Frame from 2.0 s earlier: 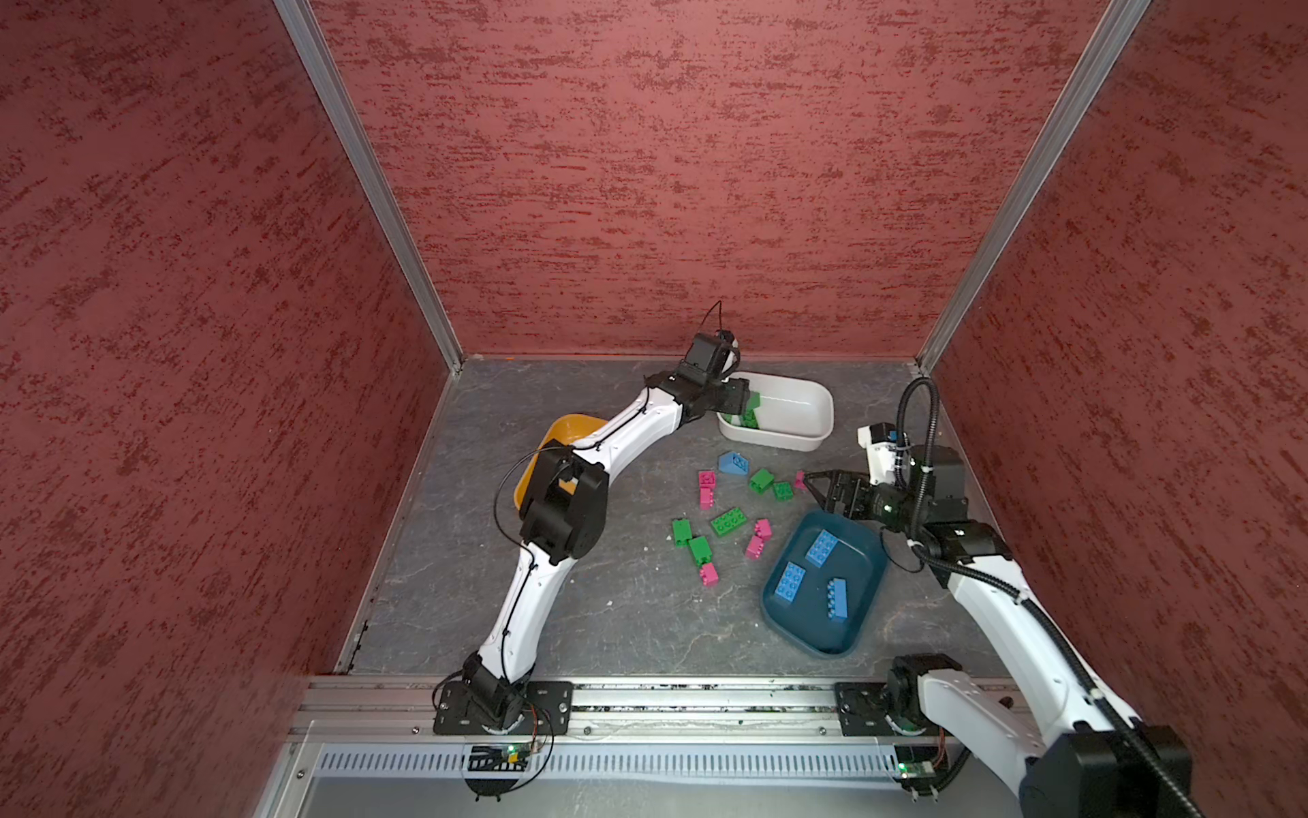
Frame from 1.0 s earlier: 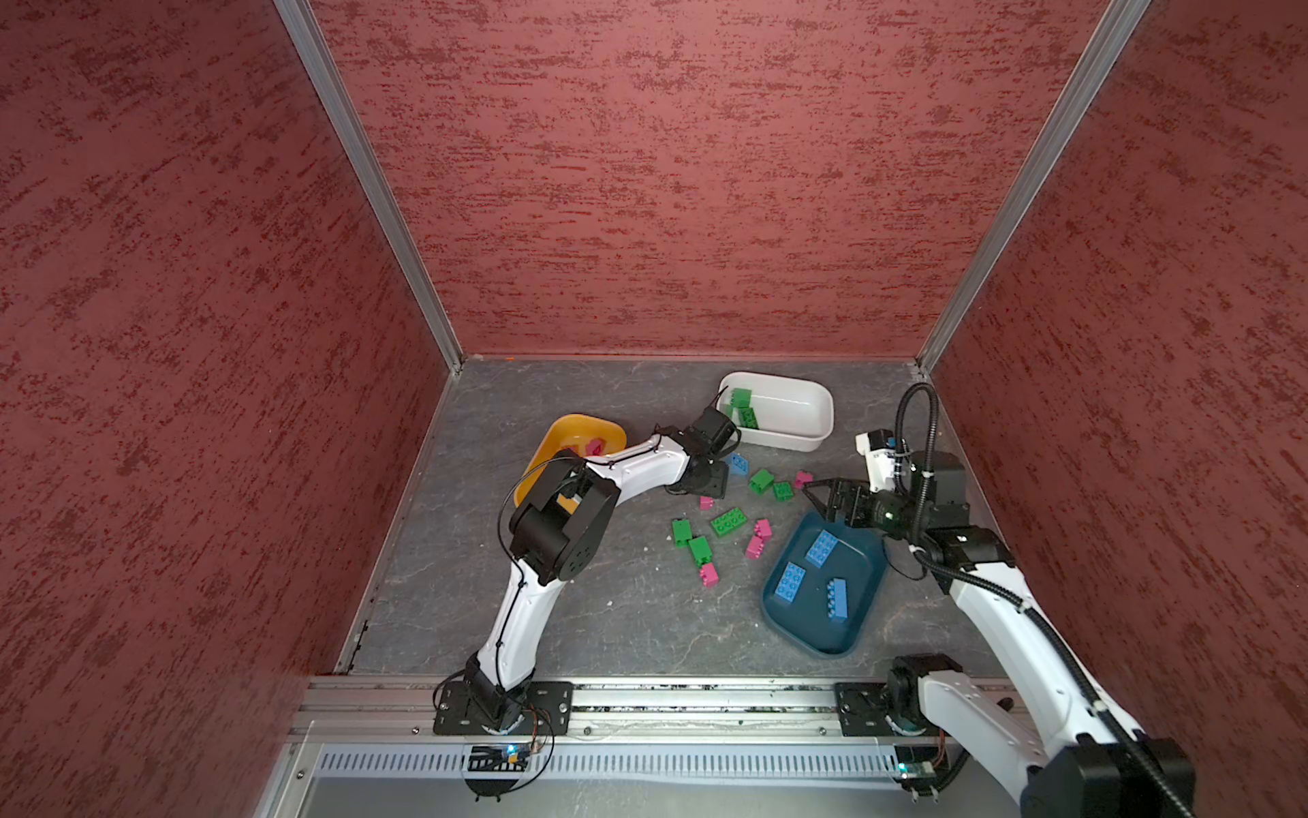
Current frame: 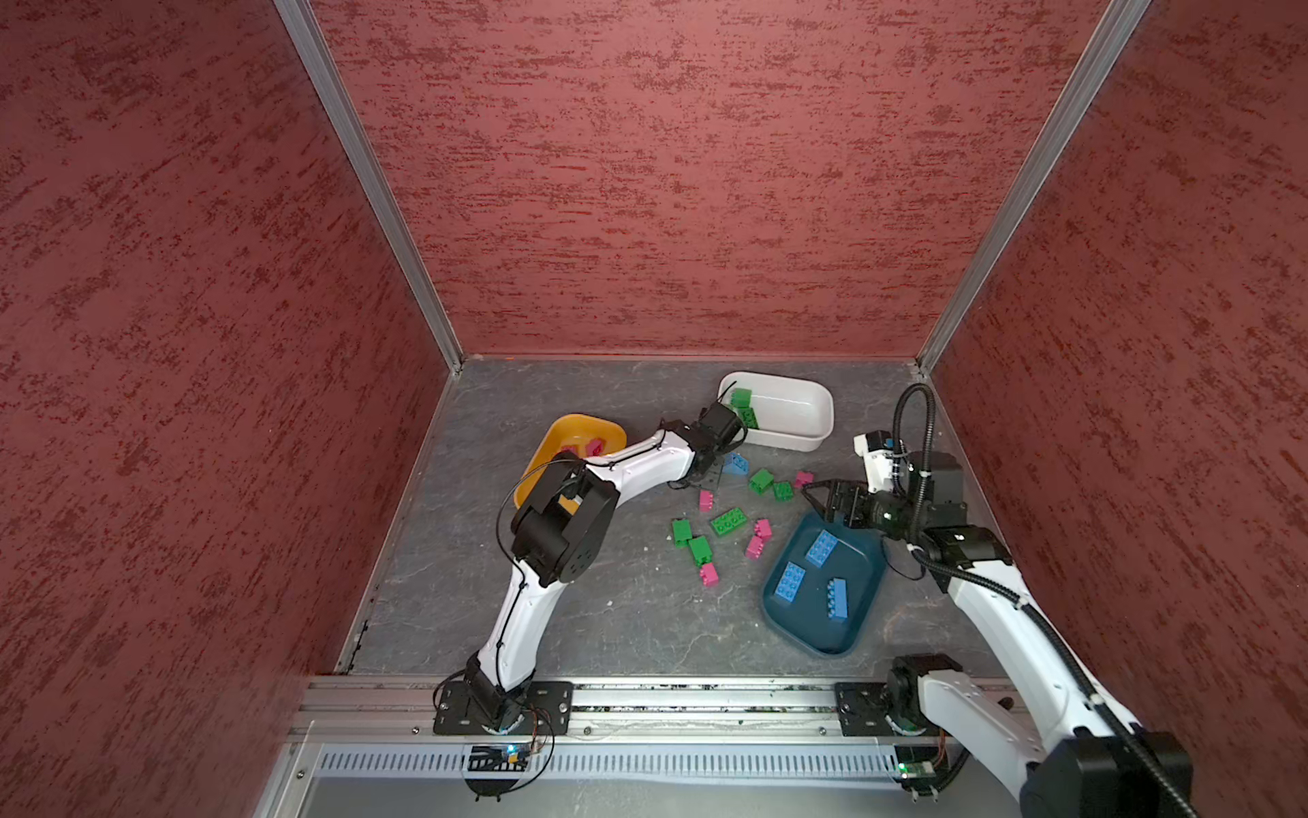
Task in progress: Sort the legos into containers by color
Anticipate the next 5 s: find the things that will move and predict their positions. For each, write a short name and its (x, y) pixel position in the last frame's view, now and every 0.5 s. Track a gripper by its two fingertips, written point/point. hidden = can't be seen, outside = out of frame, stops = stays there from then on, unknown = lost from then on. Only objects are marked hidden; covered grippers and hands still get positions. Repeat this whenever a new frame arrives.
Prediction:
pink lego brick: (707, 499) (707, 499) (707, 499) (707, 499) (707, 499) hidden hidden hidden hidden hidden (580, 472)
robot's left gripper: (686, 471)/(700, 474) (624, 433)/(638, 436) (577, 456)/(592, 458) (554, 464)/(578, 467) (596, 454)/(629, 455) (682, 492)/(712, 496) (696, 495)/(716, 499) (699, 500)/(710, 503) (645, 456)/(657, 458) (579, 461)/(590, 461) (573, 453)/(601, 454)
robot's right gripper: (802, 489)/(837, 490) (786, 485)/(816, 485) (759, 493)/(787, 490) (758, 494)/(787, 492) (766, 496)/(801, 493) (778, 498)/(816, 496) (783, 499)/(822, 497) (785, 500)/(825, 497) (779, 497)/(816, 494) stops

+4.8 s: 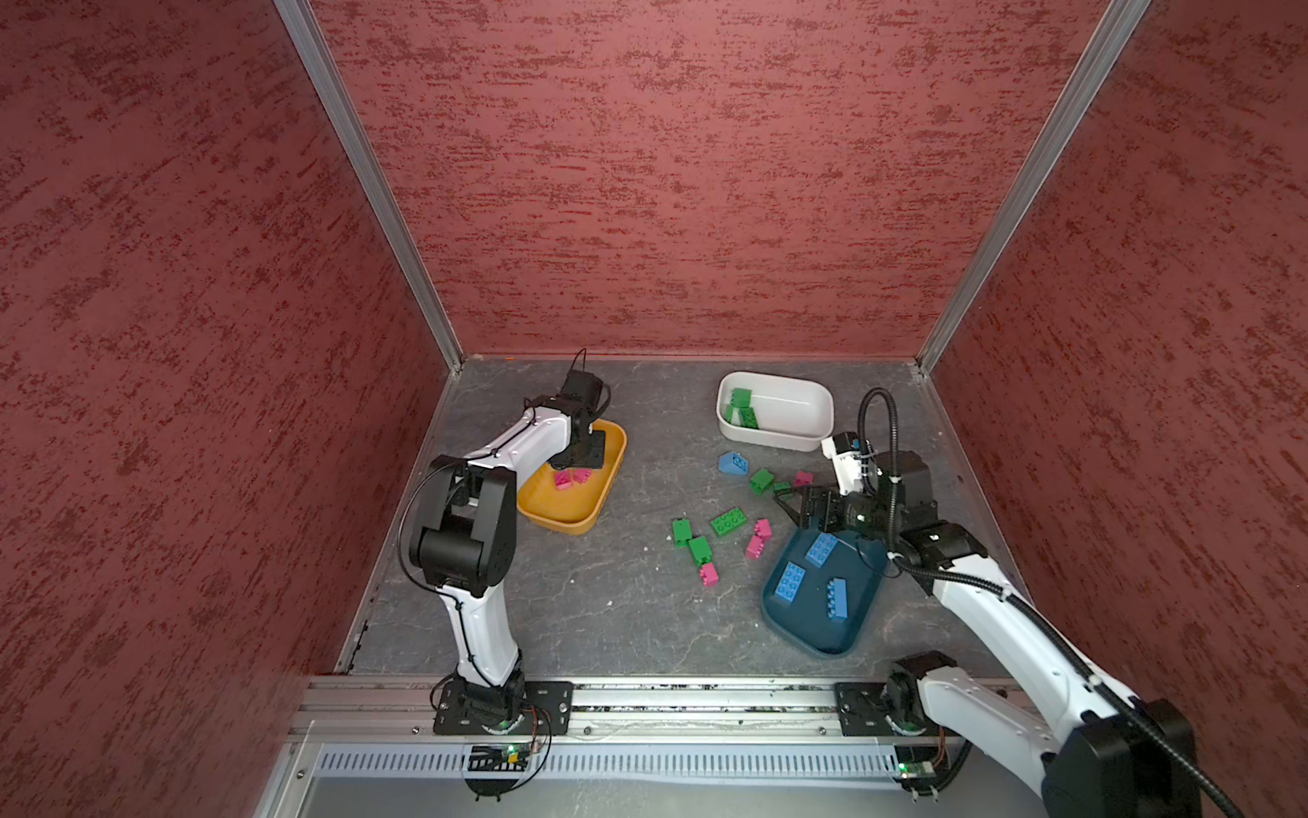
square green lego brick: (681, 530) (681, 530) (681, 530) (681, 530) (681, 528) hidden hidden hidden hidden (785, 411) (785, 411)
robot's left gripper: (569, 459)/(594, 460) (613, 453)/(643, 454) (665, 510)/(694, 511) (669, 528)/(692, 528) (675, 515)/(691, 517) (704, 427)/(718, 427) (734, 402)/(747, 403) (749, 393)/(769, 394) (738, 397)/(767, 402) (716, 454)/(742, 469) (713, 443)/(724, 468)

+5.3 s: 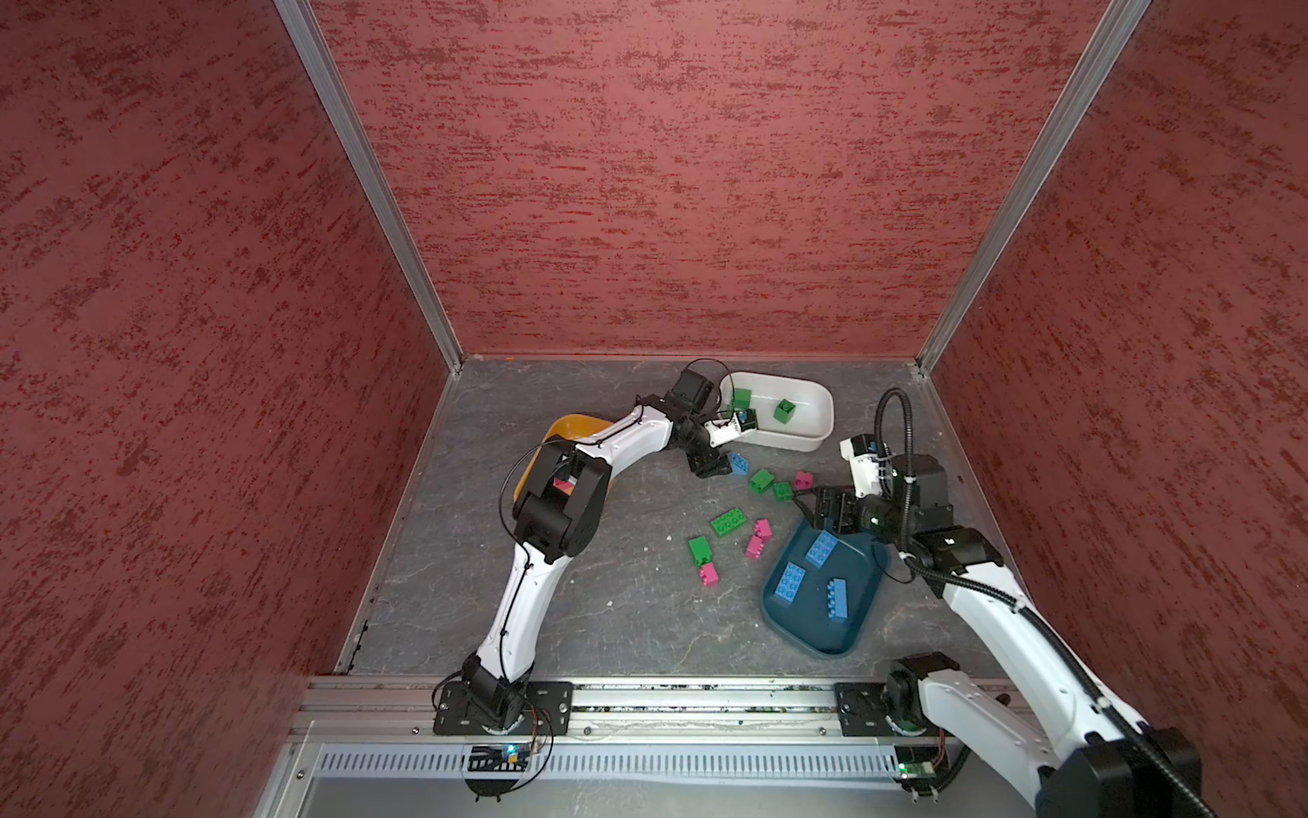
blue lego brick: (734, 464) (734, 464) (733, 466) (750, 484) (790, 530) (815, 581) (817, 599) stops
robot's left gripper: (721, 445)/(729, 471) (732, 449)/(737, 472) (736, 460)/(739, 472) (738, 455)/(744, 468) (782, 527)/(792, 538) (799, 554)/(819, 568) (742, 520)/(774, 538) (625, 503)/(662, 502) (598, 500)/(630, 489) stops
robot's right gripper: (794, 495)/(833, 493) (795, 499)/(835, 496) (797, 500)/(837, 498) (804, 495)/(846, 495) (816, 487)/(859, 492) (819, 485)/(861, 491) (793, 488)/(826, 491) (714, 522)/(749, 515) (682, 543)/(715, 534) (687, 552)/(710, 544) (695, 533)/(711, 529)

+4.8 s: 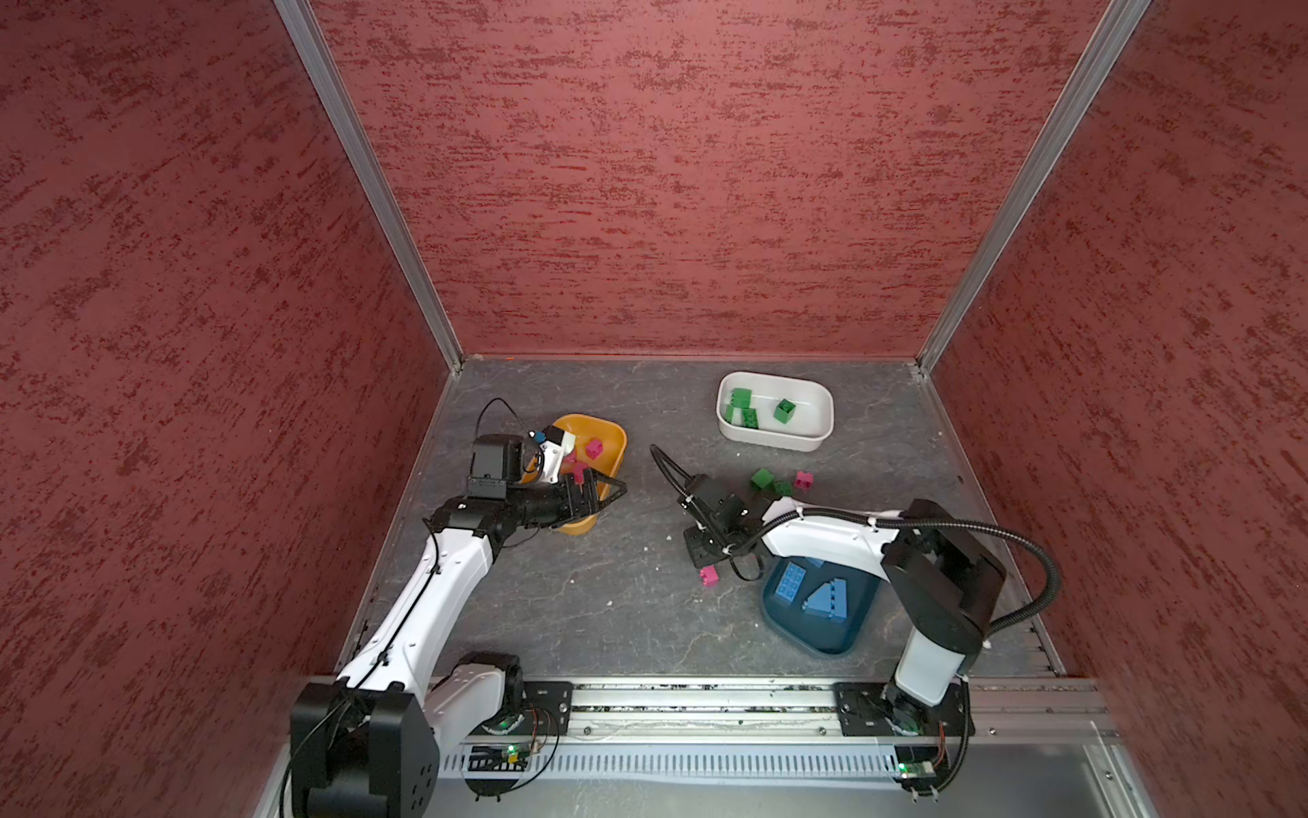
robot's left gripper: (594, 501)/(625, 489) (595, 476)/(623, 463) (581, 446)/(606, 432) (577, 442)/(600, 427) (577, 440)/(601, 426) (580, 446)/(604, 431) (580, 446)/(604, 431) (580, 446)/(604, 431) (580, 447)/(604, 432) (584, 448)/(608, 433) (599, 448)/(623, 434)
robot's right gripper: (693, 550)/(709, 544) (734, 470)/(749, 469) (772, 412)/(786, 414) (753, 394)/(780, 396) (741, 418)/(774, 418) (706, 501)/(742, 506) (711, 517)/(743, 530) (706, 513)/(734, 524) (708, 509)/(725, 512) (730, 484)/(746, 486) (793, 406)/(808, 411)

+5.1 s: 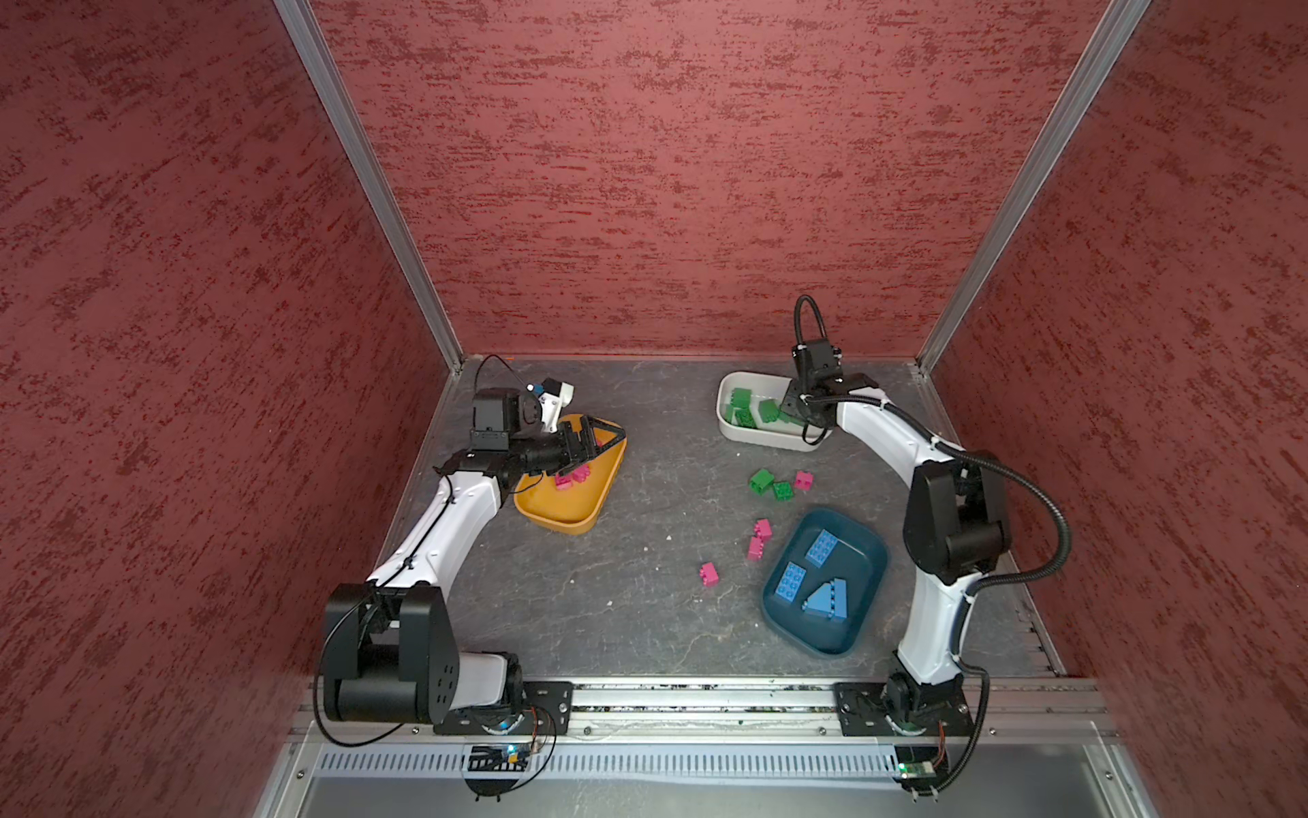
square green lego brick: (762, 481) (762, 481) (762, 481) (762, 481) (762, 481) hidden hidden hidden (795, 403) hidden hidden
robot's right gripper: (797, 404)/(811, 409) (791, 411)/(815, 421) (752, 418)/(785, 427) (746, 462)/(781, 472) (742, 475)/(774, 486) (739, 475)/(763, 483) (750, 473)/(765, 476) (798, 414)/(813, 419) (806, 395)/(821, 399) (798, 412)/(827, 419) (732, 479)/(764, 480)

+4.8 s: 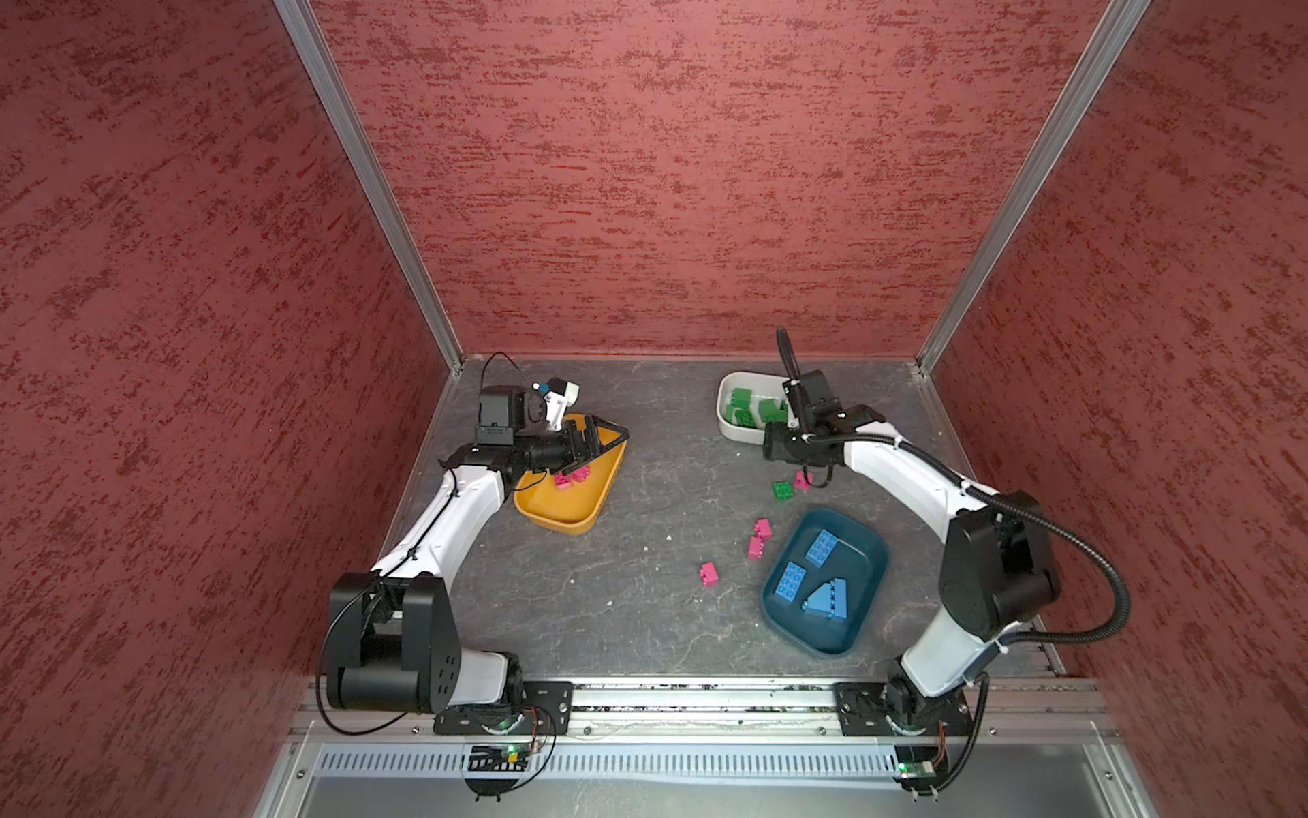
pink lego brick: (709, 575) (709, 575) (709, 575) hidden hidden (599, 448) (597, 454) stops
pink lego brick: (762, 528) (762, 528) hidden hidden hidden (762, 528) (762, 528) (762, 528) (762, 528) (756, 518) (746, 502)
robot's left gripper: (603, 449)/(627, 435) (589, 451)/(614, 436) (587, 463)/(612, 448) (585, 463)/(610, 447) (572, 463)/(599, 448) (549, 464)/(579, 448) (547, 468)/(576, 449) (554, 464)/(582, 446) stops
robot's right gripper: (765, 447)/(797, 451) (690, 526)/(722, 522) (694, 571)/(722, 565) (704, 574)/(715, 571) (666, 508)/(676, 506) (603, 457)/(613, 457) (598, 438)/(623, 439) (686, 451)/(719, 452) (739, 506)/(771, 504) (755, 520)/(774, 518) (760, 529)/(773, 527)

